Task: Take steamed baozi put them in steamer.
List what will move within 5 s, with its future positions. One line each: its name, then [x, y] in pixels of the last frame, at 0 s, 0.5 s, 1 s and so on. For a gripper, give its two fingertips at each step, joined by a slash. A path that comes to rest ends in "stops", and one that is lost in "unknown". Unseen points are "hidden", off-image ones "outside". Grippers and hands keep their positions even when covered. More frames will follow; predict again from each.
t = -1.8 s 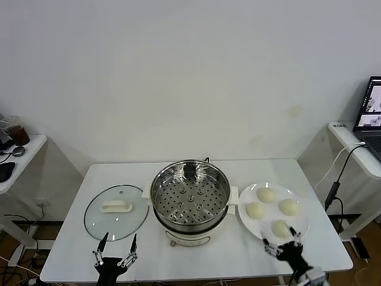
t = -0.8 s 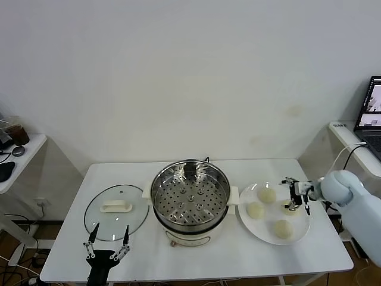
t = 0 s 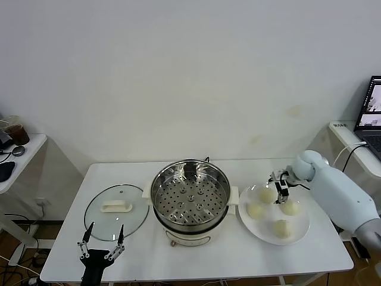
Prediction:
white baozi: [267, 195] [267, 195] [266, 193] [265, 185] [241, 163] [206, 165] [189, 176] [188, 180] stops
robot's left gripper: [92, 221]/[121, 224] [88, 220]/[118, 223] [87, 220]/[117, 222] [89, 217]/[119, 220] [85, 217]/[115, 219] [74, 217]/[105, 218] [71, 217]/[102, 218] [70, 218]/[101, 219] [68, 215]/[99, 216] [73, 214]/[104, 217] [74, 214]/[104, 217]
robot's right gripper: [266, 186]/[272, 204] [265, 188]/[270, 204] [265, 190]/[269, 201] [261, 172]/[266, 184] [223, 153]/[232, 165] [186, 169]/[200, 176] [180, 179]/[194, 182] [179, 178]/[198, 182] [188, 160]/[209, 171] [245, 162]/[257, 182] [268, 192]/[278, 213]

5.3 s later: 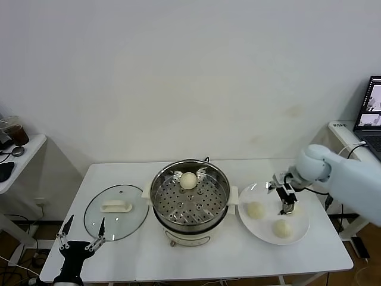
white baozi: [255, 210] [255, 210] [255, 210] [257, 205] [257, 185] [226, 164] [203, 177] [180, 189] [169, 194] stops
robot's left gripper: [71, 214]/[102, 217] [67, 214]/[98, 217] [65, 214]/[96, 216] [66, 213]/[97, 215] [74, 209]/[104, 212] [71, 206]/[101, 209] [64, 207]/[95, 209] [62, 207]/[93, 209] [61, 207]/[92, 209] [64, 205]/[95, 207] [67, 203]/[97, 206]
robot's right gripper: [268, 199]/[276, 220] [257, 200]/[265, 220] [253, 205]/[258, 219] [257, 203]/[261, 213] [256, 168]/[259, 179] [203, 168]/[206, 180] [176, 186]/[178, 198] [172, 189]/[174, 201] [171, 181]/[173, 203] [209, 173]/[217, 195] [269, 190]/[280, 213]

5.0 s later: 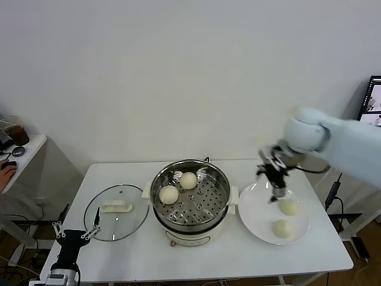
white baozi: [282, 229] [282, 229] [282, 229] [282, 228] [284, 222] [260, 201] [220, 170] [192, 196] [187, 212] [190, 210] [190, 210]
robot's left gripper: [67, 203]/[97, 206] [63, 205]/[93, 208] [59, 208]/[90, 210] [57, 208]/[88, 210] [57, 208]/[88, 210] [61, 203]/[93, 206] [57, 205]/[88, 207] [53, 207]/[85, 208] [52, 209]/[84, 210] [52, 208]/[84, 209] [57, 205]/[88, 207]
robot's right gripper: [269, 190]/[280, 213] [290, 212]/[300, 235] [285, 218]/[293, 240] [279, 221]/[285, 240] [282, 222]/[286, 233] [266, 179]/[270, 190] [207, 174]/[215, 185] [181, 200]/[194, 206] [182, 213]/[197, 214] [179, 200]/[204, 204] [228, 165]/[245, 183]

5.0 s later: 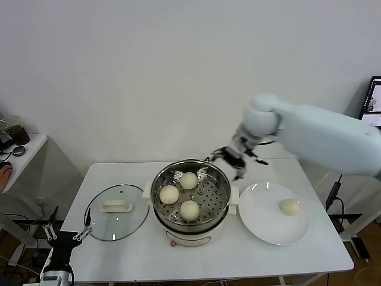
white baozi: [289, 207] [289, 207] [289, 207] [290, 207] [290, 206] [270, 190] [245, 169] [219, 175] [211, 188] [209, 191] [209, 191]
robot's left gripper: [57, 205]/[88, 207] [65, 205]/[95, 208] [61, 208]/[92, 210] [58, 209]/[89, 212] [57, 210]/[88, 212] [60, 208]/[90, 210] [65, 204]/[95, 207] [60, 204]/[91, 206] stops
robot's right gripper: [228, 165]/[245, 183] [287, 185]/[297, 206] [298, 195]/[306, 216] [288, 197]/[295, 216] [288, 202]/[293, 215] [287, 192]/[291, 204] [244, 161]/[248, 175] [209, 177]/[213, 191] [209, 187]/[212, 200] [207, 180]/[211, 200] [205, 162]/[203, 185]

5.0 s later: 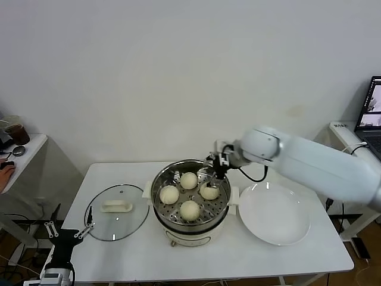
glass lid with cream handle: [117, 213] [117, 213] [117, 213] [117, 213] [117, 213] [117, 212] [118, 210] [115, 208] [108, 208] [93, 209] [105, 198]
robot's left gripper: [59, 203]/[90, 205] [60, 202]/[91, 204] [61, 199]/[92, 204] [85, 199]/[102, 212] [108, 196]/[113, 210] [112, 191]/[115, 204] [115, 187]/[116, 200] [117, 189]/[118, 194] [111, 189]/[112, 191] [90, 188]/[90, 189] [95, 172]/[97, 173]
robot's right gripper: [205, 162]/[203, 185] [218, 149]/[204, 170] [269, 173]/[245, 183] [316, 208]/[289, 210] [326, 219]/[298, 218] [324, 224]/[296, 222] [321, 226]/[293, 225] [315, 228]/[289, 227] [310, 229]/[283, 229] [301, 228]/[275, 230] [293, 228]/[267, 232]

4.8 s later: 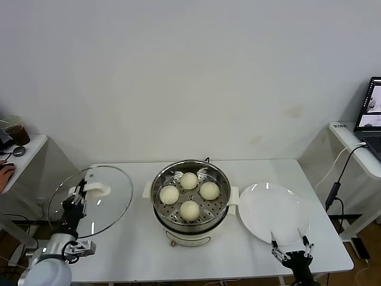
glass lid with cream handle: [90, 201] [126, 192] [161, 191] [183, 187] [188, 189] [190, 190] stops
robot's left gripper: [85, 178]/[86, 180] [120, 167]/[121, 169] [158, 166]/[159, 168] [181, 163]/[182, 165] [187, 167]/[187, 168] [190, 167]/[190, 169] [190, 169]/[190, 171] [188, 167]/[188, 169] [190, 167]/[190, 169] [192, 169]/[192, 171] [190, 168]/[191, 173]
robot's right gripper: [295, 227]/[269, 231] [288, 227]/[263, 231] [280, 226]/[256, 231] [279, 226]/[254, 230] [277, 226]/[253, 231] [276, 227]/[252, 232] [274, 227]/[250, 232] [272, 228]/[248, 233] [270, 228]/[246, 234] stops

